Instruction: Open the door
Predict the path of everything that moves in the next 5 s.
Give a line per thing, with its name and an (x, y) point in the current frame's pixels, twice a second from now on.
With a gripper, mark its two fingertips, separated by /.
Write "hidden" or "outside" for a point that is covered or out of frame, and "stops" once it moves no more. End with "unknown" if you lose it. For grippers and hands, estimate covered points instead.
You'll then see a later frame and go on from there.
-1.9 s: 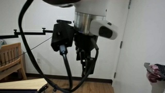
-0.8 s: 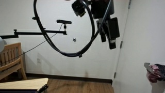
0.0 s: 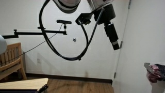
gripper: (117, 49)/(114, 43) (125, 56)/(125, 47) (125, 56)/(127, 46) (126, 57)/(132, 47) (126, 57)/(133, 47) (132, 59)/(140, 49) (134, 62)/(139, 52) (134, 61)/(142, 51) (134, 64)/(141, 54) (134, 66)/(141, 56) (131, 61)/(139, 52)

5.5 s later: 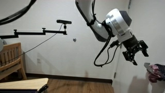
white door with lever handle: (143, 49) (143, 49) (143, 49) (143, 49) (143, 48) (142, 48) (140, 46) (138, 46) (137, 45) (136, 45) (131, 46)
gripper: (136, 65)/(147, 57) (138, 71)/(150, 65) (140, 72)/(151, 68) (145, 70)/(150, 69) (145, 70)/(149, 69) (140, 69)/(143, 68) (127, 67)/(130, 66) (119, 65)/(122, 64) (119, 65)/(122, 64) (119, 64)/(122, 64) (114, 63)/(117, 63)

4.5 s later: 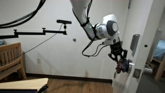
white door with lever handle: (136, 45) (131, 46) (125, 46) (127, 46) (127, 46) (124, 46) (118, 45) (113, 45) (109, 44) stops
gripper: (118, 64)/(122, 64) (113, 63)/(116, 62) (108, 61)/(111, 61) (109, 62)/(112, 61) (109, 62)/(112, 61) (107, 61)/(110, 61) (100, 59)/(105, 58) (92, 58)/(100, 55) (90, 57)/(98, 54) stops

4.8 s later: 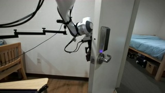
white door with lever handle: (109, 44) (109, 44) (111, 44) stops
gripper: (91, 57)/(99, 55) (91, 57)/(99, 54) (94, 58)/(102, 54) (98, 48)/(104, 42) (92, 47)/(97, 42) (87, 50)/(93, 46) (84, 53)/(89, 50) (78, 58)/(84, 54) (73, 65)/(82, 61) (72, 67)/(83, 63) (72, 67)/(83, 63)

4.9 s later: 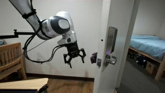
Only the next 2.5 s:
gripper: (72, 67)/(83, 63) (69, 64)/(80, 61) (66, 66)/(77, 63) (68, 66)/(78, 61) (67, 67)/(76, 62) (66, 68)/(73, 62)

